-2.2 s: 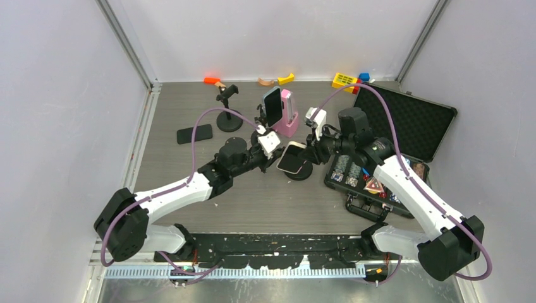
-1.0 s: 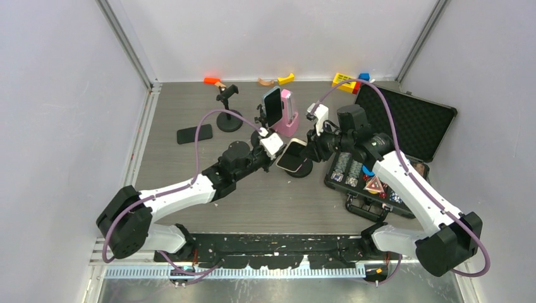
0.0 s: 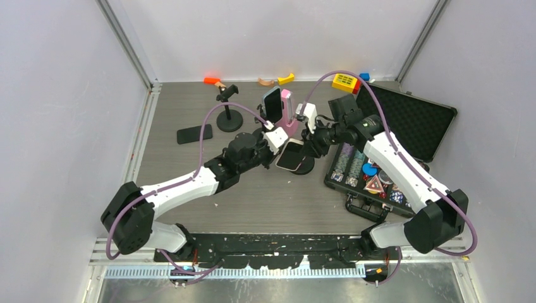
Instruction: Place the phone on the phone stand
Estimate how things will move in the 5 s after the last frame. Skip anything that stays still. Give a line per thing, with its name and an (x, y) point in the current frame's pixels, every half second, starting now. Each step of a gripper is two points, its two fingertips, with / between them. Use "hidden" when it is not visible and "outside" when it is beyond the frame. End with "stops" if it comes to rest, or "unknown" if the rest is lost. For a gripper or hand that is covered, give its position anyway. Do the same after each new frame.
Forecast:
phone with cream case: (291, 155) (289, 156) (287, 157) (283, 160) (280, 163) (277, 166) (273, 167) (269, 167) (266, 168) (262, 175) (260, 179)
black round-base phone stand: (300, 161) (300, 161) (300, 162) (299, 166) (298, 170) (297, 173) (293, 173) (289, 174) (288, 174) (291, 178) (293, 180)
robot's left gripper: (282, 147)/(283, 149) (281, 148)/(282, 149) (280, 149)/(281, 151) (279, 150)/(280, 151) (274, 145)/(280, 153) (263, 139)/(278, 156) (251, 136)/(269, 154) (250, 138)/(267, 154) (258, 143)/(269, 156) (264, 144)/(273, 158) (265, 143)/(276, 157)
robot's right gripper: (301, 153)/(303, 150) (299, 154)/(301, 150) (296, 155)/(297, 152) (293, 158)/(293, 155) (289, 162)/(289, 159) (288, 165)/(287, 162) (279, 163)/(279, 160) (277, 163)/(276, 160) (275, 165)/(275, 162) (270, 167)/(269, 164) (263, 174)/(262, 172)

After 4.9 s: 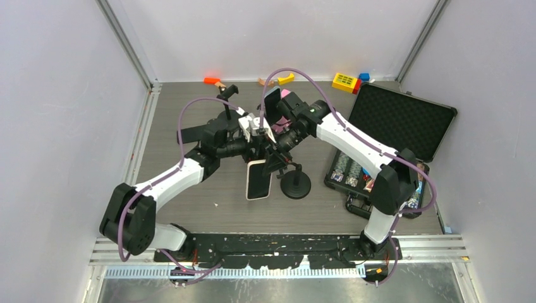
phone with cream case: (259, 180) (263, 177) (282, 149) (280, 142) (279, 142) (279, 140) (280, 136) (281, 137) (288, 138) (294, 140) (300, 146)
robot's left gripper: (266, 144)/(275, 158) (262, 136)/(275, 152) (247, 118)/(260, 136) (274, 138)/(275, 160) (283, 156)/(283, 158) (288, 151)/(288, 152) (288, 147)/(288, 148) (289, 147)/(289, 149) (288, 146)/(288, 149) (264, 130)/(270, 151) (269, 142)/(271, 161)
robot's right gripper: (262, 175)/(261, 172) (267, 172)/(266, 169) (290, 146)/(290, 143) (287, 140)/(288, 137) (284, 138)/(284, 136) (277, 131)/(279, 124) (280, 128)/(281, 123) (278, 127)/(279, 123) (277, 126)/(278, 124) (295, 129)/(295, 127) (298, 135)/(298, 133)

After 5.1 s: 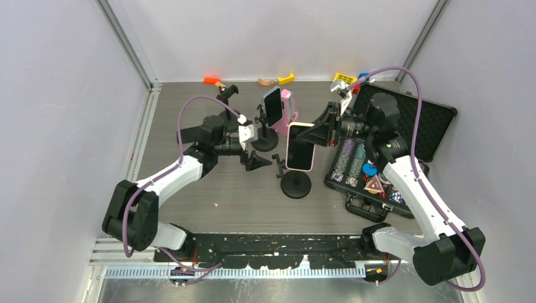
phone with cream case: (301, 146) (301, 148) (293, 153) (286, 157) (278, 162) (270, 166) (263, 171) (256, 175) (259, 174) (261, 174) (264, 173)
robot's left gripper: (270, 143)/(272, 162) (275, 149)/(276, 161) (276, 153)/(277, 157) (271, 154)/(271, 155) stops
robot's right gripper: (298, 136)/(298, 133) (298, 137)/(299, 134) (298, 137)/(299, 134) (295, 137)/(296, 134) (262, 152)/(262, 149) (250, 172)/(248, 169) (244, 174)/(243, 171) (247, 175)/(245, 172) (248, 174)/(246, 170) (256, 169)/(255, 166) (257, 169)/(257, 165)

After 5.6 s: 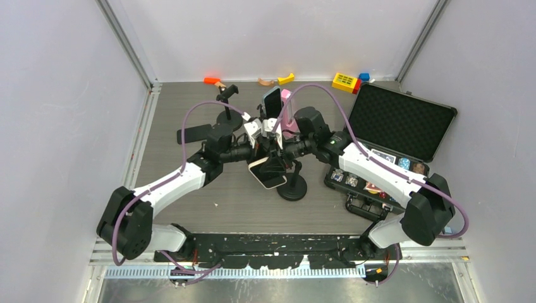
phone with cream case: (268, 172) (271, 169) (273, 166) (276, 163) (279, 160) (282, 157) (284, 154) (287, 152) (288, 151) stops
black round-base phone stand: (290, 182) (290, 179) (291, 177) (292, 175) (293, 173) (293, 170) (294, 167) (294, 165) stops
robot's left gripper: (274, 155)/(275, 156) (275, 155)/(275, 156) (275, 153)/(276, 154) (275, 152)/(276, 152) (276, 150)/(277, 150) (275, 147)/(276, 148) (276, 146)/(277, 146) stops
robot's right gripper: (261, 168)/(261, 165) (267, 162)/(267, 159) (271, 157)/(272, 154) (275, 154)/(276, 151) (279, 152)/(280, 149) (283, 149)/(285, 147) (286, 147)/(288, 144) (289, 145)/(291, 142) (291, 143)/(294, 141) (293, 141)/(296, 139) (294, 139)/(297, 137)

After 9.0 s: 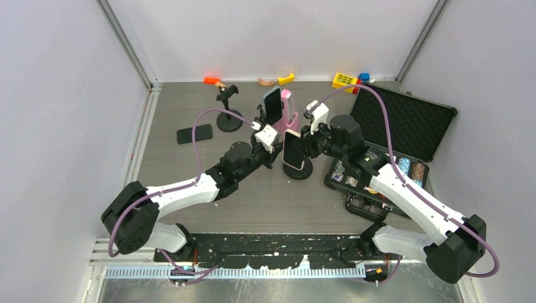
phone with cream case: (294, 150) (294, 151) (294, 152) (293, 153) (294, 154) (297, 152) (304, 147) (306, 147) (306, 153) (303, 161) (300, 172)
black round-base phone stand: (297, 163) (297, 164) (297, 164) (297, 165) (297, 165) (302, 163) (311, 157) (315, 156) (314, 159) (311, 167) (307, 178)
robot's left gripper: (282, 145)/(283, 146) (282, 146)/(283, 147) (282, 148)/(283, 148) (281, 147)/(283, 149) (281, 149)/(284, 152) (280, 151)/(283, 156) (281, 163)/(284, 169) (278, 159)/(284, 168) (291, 144)/(294, 157) (293, 151)/(291, 165) (279, 166)/(275, 182)
robot's right gripper: (297, 141)/(300, 138) (297, 142)/(300, 140) (296, 144)/(298, 142) (295, 145)/(297, 142) (295, 147)/(297, 144) (295, 150)/(297, 147) (306, 139)/(309, 136) (306, 139)/(308, 137) (305, 146)/(307, 144) (301, 157)/(302, 154) (297, 165)/(297, 162)

